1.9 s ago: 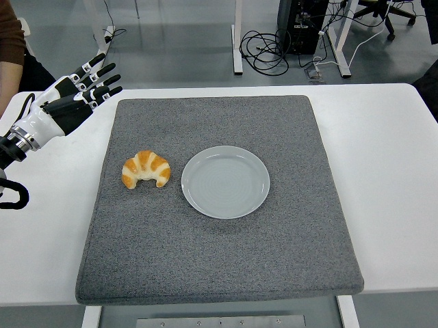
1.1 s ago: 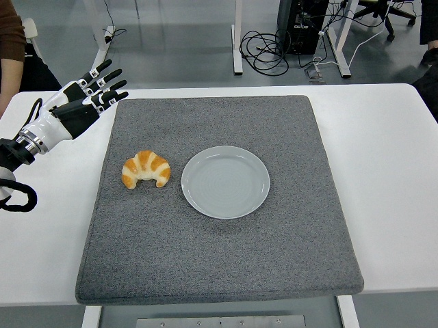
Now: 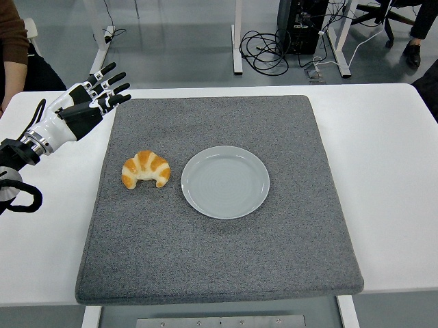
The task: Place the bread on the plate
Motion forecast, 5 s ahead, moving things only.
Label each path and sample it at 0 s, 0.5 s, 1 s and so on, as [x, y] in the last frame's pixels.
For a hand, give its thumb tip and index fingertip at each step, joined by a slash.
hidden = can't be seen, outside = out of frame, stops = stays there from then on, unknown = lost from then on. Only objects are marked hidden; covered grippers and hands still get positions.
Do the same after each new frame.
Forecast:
croissant bread: [146, 169] [146, 169] [146, 169] [146, 169] [146, 169] [146, 169] [146, 169] [146, 168] [147, 165] [147, 160] [125, 106]
white and black robot hand: [123, 98]/[115, 64] [143, 122]/[144, 67] [135, 145]/[161, 79] [137, 164]/[162, 102] [139, 178]/[162, 120] [144, 182]/[165, 125] [151, 181]/[169, 126] [157, 180]/[171, 140] [157, 175]/[170, 156] [156, 169]/[168, 153] [137, 116]/[149, 99]

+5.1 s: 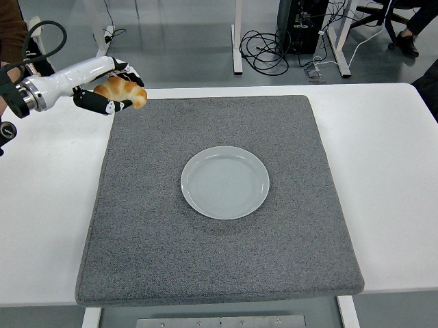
croissant bread: [120, 92] [155, 60] [199, 74] [232, 121] [237, 162] [231, 172] [225, 178] [222, 174] [218, 169] [219, 173] [220, 175]
white and black robot hand: [132, 102]/[144, 85] [166, 72]/[182, 55] [209, 86]/[226, 71] [241, 131]/[258, 119] [246, 172]/[263, 160] [239, 181]/[255, 170] [233, 186]/[249, 175] [231, 182]/[245, 170] [228, 178]/[246, 151] [225, 180]/[246, 140] [218, 159]/[235, 112]

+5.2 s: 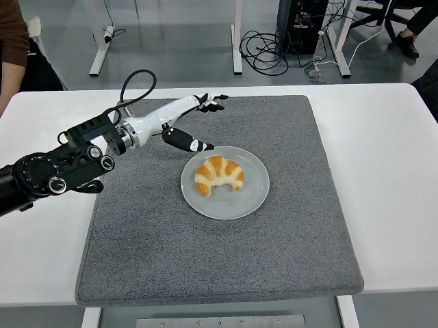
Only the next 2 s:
white and black robot hand: [214, 147]/[228, 97] [193, 84]/[195, 33] [167, 70]/[164, 34] [145, 89]/[143, 55] [146, 103]/[144, 68]

